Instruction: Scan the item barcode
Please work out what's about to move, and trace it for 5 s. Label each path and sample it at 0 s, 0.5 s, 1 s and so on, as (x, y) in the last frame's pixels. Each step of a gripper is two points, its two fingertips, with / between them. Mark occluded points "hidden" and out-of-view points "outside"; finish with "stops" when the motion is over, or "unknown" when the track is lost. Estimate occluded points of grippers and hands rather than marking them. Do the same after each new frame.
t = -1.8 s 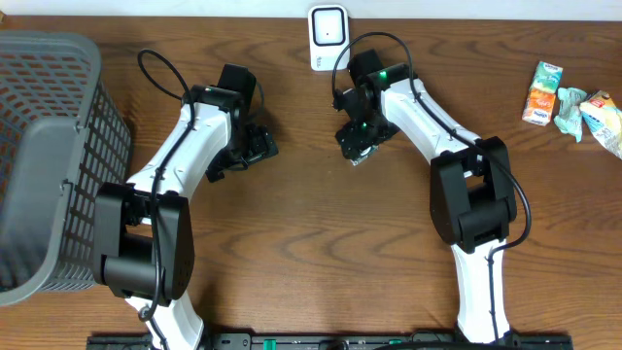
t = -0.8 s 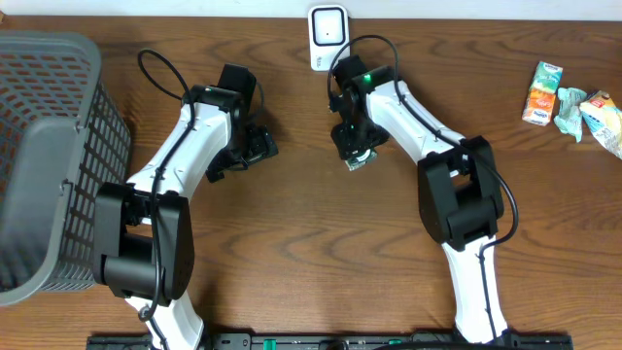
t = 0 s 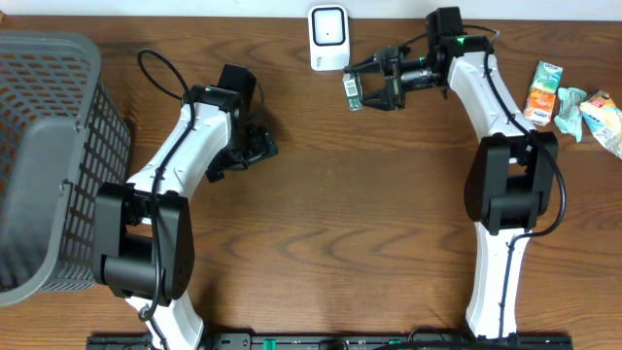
small dark green box with white ring: (352, 90) (336, 84) hidden hidden hidden hidden (410, 49) (423, 54) (437, 57) (451, 59) hidden
robot's right gripper: (345, 71)/(349, 95) (330, 66)/(334, 92) (328, 56)/(336, 76) (334, 2)/(353, 9) (314, 1)/(338, 1) (324, 6)/(348, 6) (490, 3)/(521, 10) (491, 11)/(520, 21) (401, 23)/(401, 23) (426, 43)/(426, 43) (478, 45)/(478, 45)

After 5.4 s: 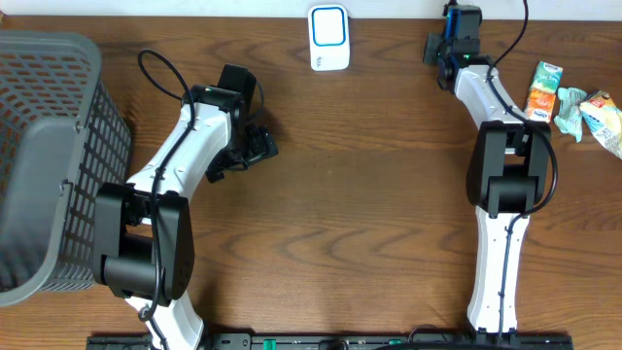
orange tissue pack: (538, 106) (548, 109) (561, 115) (557, 117) hidden (559, 118) stops
teal tissue pack: (547, 77) (554, 80) (566, 86) hidden hidden (566, 86) stops
crumpled mint green packet: (570, 113) (576, 115) (587, 118) hidden (587, 120) stops
robot's right gripper: (444, 42)/(444, 42) (476, 60)/(476, 60) (520, 84)/(523, 85) (503, 24)/(558, 44) (439, 108)/(499, 115) (420, 167)/(473, 167) (420, 173)/(472, 176) (422, 197)/(474, 201) (432, 200)/(482, 206) (438, 196)/(487, 194) (446, 198)/(497, 197)

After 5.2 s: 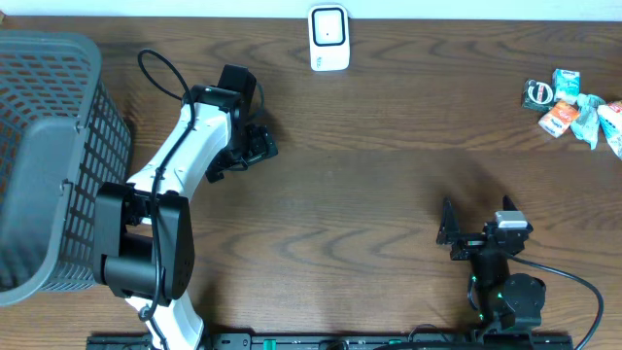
robot's left gripper: (224, 173)/(265, 156) (224, 173)/(265, 156) (224, 173)/(265, 156) (224, 173)/(266, 157) (224, 187)/(269, 184) (179, 219)/(226, 211) (171, 205)/(222, 207) (165, 192)/(219, 197) (161, 197)/(214, 200) (157, 199)/(209, 198) (157, 199)/(209, 198)

